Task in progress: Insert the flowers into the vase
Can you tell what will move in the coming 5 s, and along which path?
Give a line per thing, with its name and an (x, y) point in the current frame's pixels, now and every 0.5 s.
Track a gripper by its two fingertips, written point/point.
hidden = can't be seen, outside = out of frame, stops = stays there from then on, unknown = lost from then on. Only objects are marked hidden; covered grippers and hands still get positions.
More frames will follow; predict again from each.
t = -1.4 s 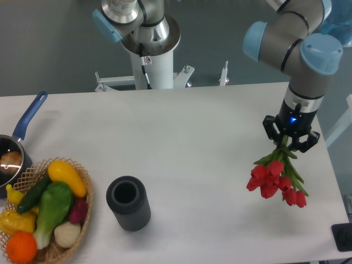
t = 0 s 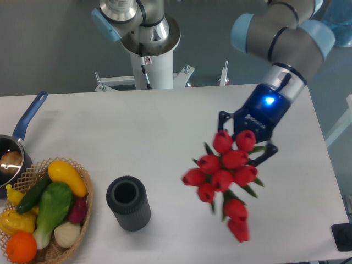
red tulip bouquet: (224, 177) (169, 168) (133, 169) (104, 171) (102, 181) (106, 190) (113, 197) (119, 199) (125, 201) (130, 194) (115, 189)
gripper: (221, 168)/(221, 168) (168, 171)/(168, 171) (130, 179)/(130, 179) (109, 177)/(109, 177) (101, 182)/(101, 182) (113, 192)/(113, 192) (115, 195)/(115, 195) (119, 199)/(119, 199) (126, 202)/(125, 199) (151, 211)/(132, 180) (154, 208)/(134, 177)

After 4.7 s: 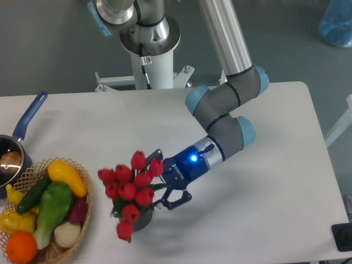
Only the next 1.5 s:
red tulip bouquet: (131, 191) (107, 188) stops
gripper: (152, 211)/(132, 179) (157, 206)/(136, 176) (179, 201)/(155, 173) (233, 190)/(204, 168)

